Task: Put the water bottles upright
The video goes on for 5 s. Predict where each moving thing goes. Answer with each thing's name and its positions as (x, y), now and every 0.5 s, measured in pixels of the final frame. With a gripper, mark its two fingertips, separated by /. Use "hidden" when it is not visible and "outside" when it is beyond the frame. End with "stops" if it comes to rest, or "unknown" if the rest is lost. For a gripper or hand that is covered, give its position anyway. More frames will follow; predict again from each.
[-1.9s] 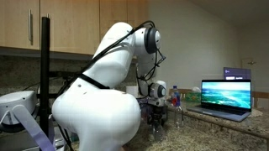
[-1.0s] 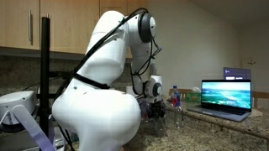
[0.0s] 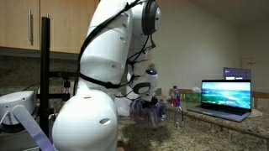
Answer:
clear water bottle with blue cap: (153, 117) (157, 119) (177, 128) (176, 130) (176, 129) (176, 129) (177, 129) (178, 129) stops
gripper: (148, 108)/(149, 108) (156, 107)/(157, 107) (160, 115)/(161, 115) (159, 117)/(161, 117) (163, 120)/(172, 119) (164, 129)/(180, 131) (169, 132)/(185, 136) (170, 126)/(186, 129) (168, 130)/(184, 131) (171, 133)/(186, 135) (173, 139)/(185, 140)

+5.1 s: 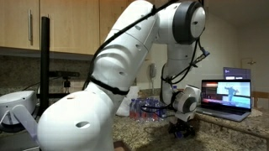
clear water bottle with blue cap: (179, 130) (179, 126) (174, 122) (170, 115) (166, 111) (162, 115) (157, 122) (154, 122) stops
gripper: (174, 139)/(184, 140) (175, 136)/(179, 136) (172, 131)/(173, 131) (168, 125)/(169, 125) (166, 115)/(167, 115) (164, 109)/(165, 109) (163, 104)/(163, 104) (160, 109)/(164, 108) (150, 118)/(159, 118) (149, 117)/(160, 118) (142, 109)/(153, 109)

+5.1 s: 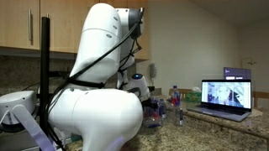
gripper: (144, 110)/(154, 111) (147, 113)/(158, 115) (147, 107)/(156, 110) (154, 112)/(162, 117) (146, 126)/(152, 132) (144, 127)/(150, 134) (140, 122)/(146, 128) (138, 117)/(144, 123) (138, 114)/(145, 119) (139, 121)/(146, 127) (142, 120)/(149, 125)

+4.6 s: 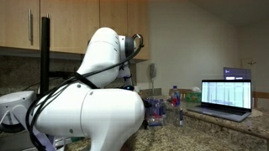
clear water bottle with blue cap: (154, 121) (155, 121) (156, 122) (157, 122) (157, 122) (157, 122) (156, 121) (157, 119) (161, 117) (163, 121) (165, 125)
gripper: (139, 121)/(146, 128) (143, 119)/(150, 125) (147, 122)/(153, 128) (150, 122)/(155, 129) (153, 125)/(156, 129) (155, 128)/(155, 128) (154, 121)/(154, 121) (154, 116)/(154, 117) (159, 112)/(160, 113) (161, 110)/(162, 110) (163, 106)/(163, 107)

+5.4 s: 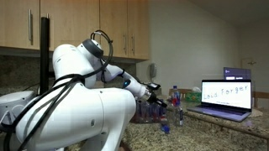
gripper: (166, 105)/(166, 106) (177, 111)/(177, 111) (189, 119)/(190, 120) (189, 118)/(192, 122) (219, 105)/(223, 116) (237, 111)/(240, 127) (225, 119)/(227, 139) (203, 112)/(206, 129) (195, 110)/(199, 125) (192, 111)/(198, 124) (201, 110)/(214, 118)

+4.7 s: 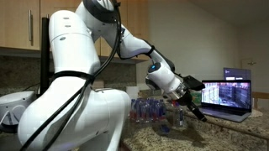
gripper: (196, 109)/(204, 120) (203, 113)/(216, 122) (194, 116)/(206, 125) (182, 130)/(197, 137) (183, 125)/(198, 130) (187, 118)/(203, 119) (177, 120)/(193, 118) (166, 124)/(179, 121) (165, 125)/(177, 122) (162, 119)/(174, 117) (159, 111)/(171, 109)

